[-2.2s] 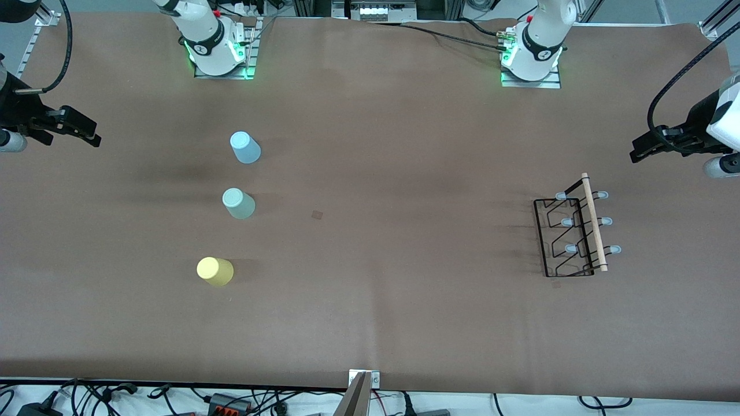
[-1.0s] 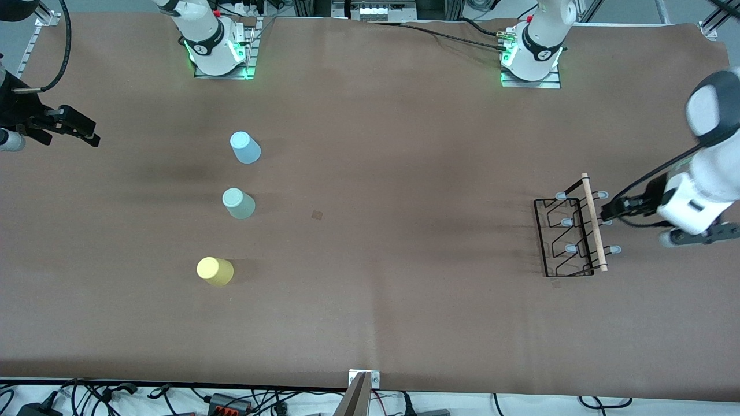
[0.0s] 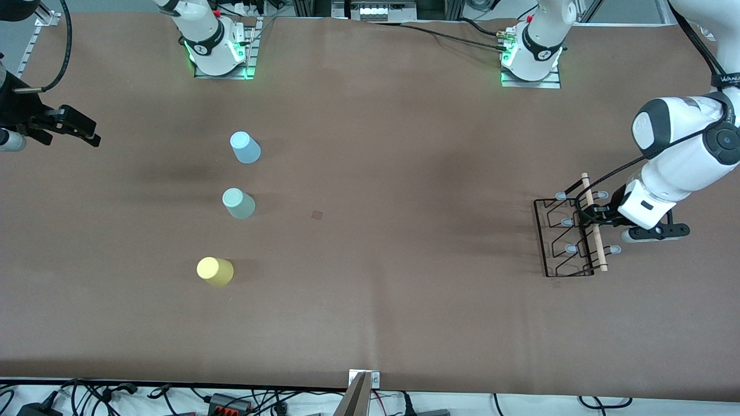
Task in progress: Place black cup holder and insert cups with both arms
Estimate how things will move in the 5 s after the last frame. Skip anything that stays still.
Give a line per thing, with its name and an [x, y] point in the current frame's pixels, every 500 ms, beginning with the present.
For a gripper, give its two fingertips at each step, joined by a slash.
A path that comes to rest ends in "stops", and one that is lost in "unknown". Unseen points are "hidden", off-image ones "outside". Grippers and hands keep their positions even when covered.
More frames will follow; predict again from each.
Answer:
black wire cup holder with wooden handle: [575, 229] [574, 229] [573, 230] [556, 223] [503, 204] [414, 182] [383, 189] [378, 193] [373, 197] stops
pale green cup: [238, 203] [238, 203] [238, 203] [238, 203] [238, 203] [238, 203] [238, 203] [237, 204] [236, 205] [241, 203] [268, 193]
robot's left gripper: [582, 227]/[613, 224] [584, 224]/[602, 222] [589, 224]/[595, 223] [574, 222]/[580, 222] [519, 192]/[525, 192] [424, 170]/[431, 170] [377, 180]/[383, 180] [366, 188]/[372, 188] [364, 186]/[369, 187] [363, 187]/[371, 188] [374, 205]/[396, 203]
robot's right gripper: [52, 141]/[96, 143] [53, 141]/[97, 143] [54, 142]/[98, 144] [93, 163]/[134, 162] [166, 195]/[201, 192] [199, 204]/[231, 205] [213, 199]/[243, 202] [218, 197]/[247, 201] [226, 199]/[246, 201] [221, 197]/[243, 200] [252, 184]/[274, 189]

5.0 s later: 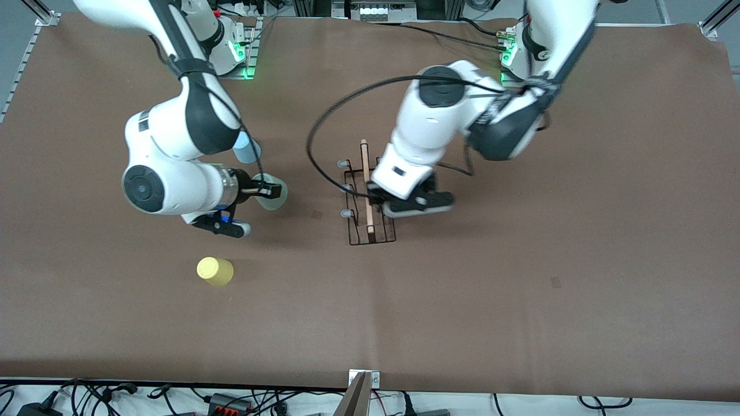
pale green cup: [269, 192] [318, 168] [336, 161] [343, 165] [350, 170] stops
yellow cup: [215, 272] [215, 272] [215, 272] [215, 272] [215, 272] [215, 272] [215, 272] [215, 272] [215, 272] [215, 272] [241, 262]
robot's left gripper: [379, 209]/[403, 206] [519, 234]/[563, 225] [647, 216]/[705, 214] [656, 221]/[712, 223] [661, 208]/[722, 211] [651, 201]/[704, 204] [671, 191]/[725, 192] [663, 186]/[715, 188] [658, 184]/[709, 186] stops
robot's right gripper: [255, 183]/[277, 188] [303, 158]/[327, 166] [325, 150]/[348, 158] [331, 155]/[353, 163] [326, 160]/[354, 170] [299, 178]/[330, 195] [219, 245]/[250, 259] [178, 261]/[211, 266] [186, 269]/[218, 272] [193, 268]/[224, 272] [200, 269]/[222, 271]

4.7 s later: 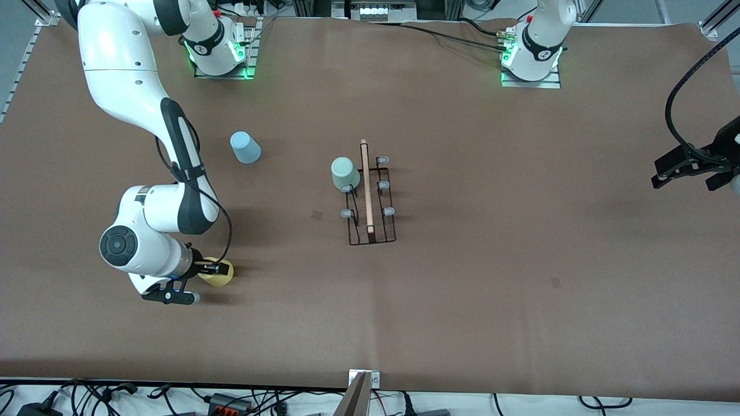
yellow cup: [215, 272] [256, 257] [297, 242] [335, 224] [345, 219] stops
robot's right gripper: [196, 268]/[223, 271] [200, 272]/[223, 272] [268, 247]/[293, 246] [320, 218]/[345, 221] [331, 212]/[355, 215] [333, 213]/[357, 215] [320, 215]/[354, 220] [227, 223]/[266, 228] [141, 224]/[182, 232] [37, 195]/[83, 199] [29, 190]/[75, 193]

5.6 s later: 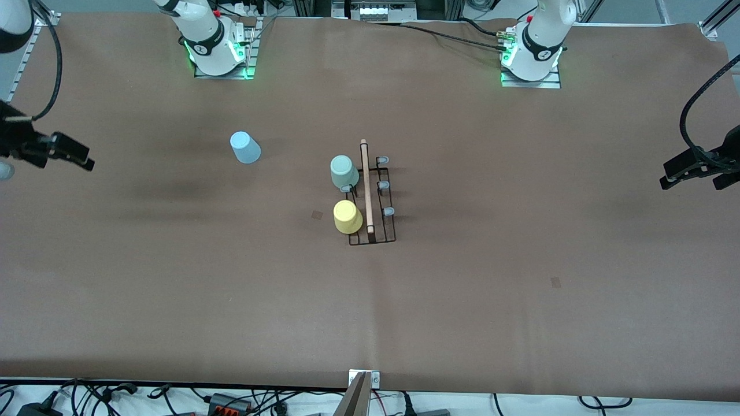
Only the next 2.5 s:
robot's right gripper: [47, 164]/[90, 167] [50, 141]/[93, 143] stops

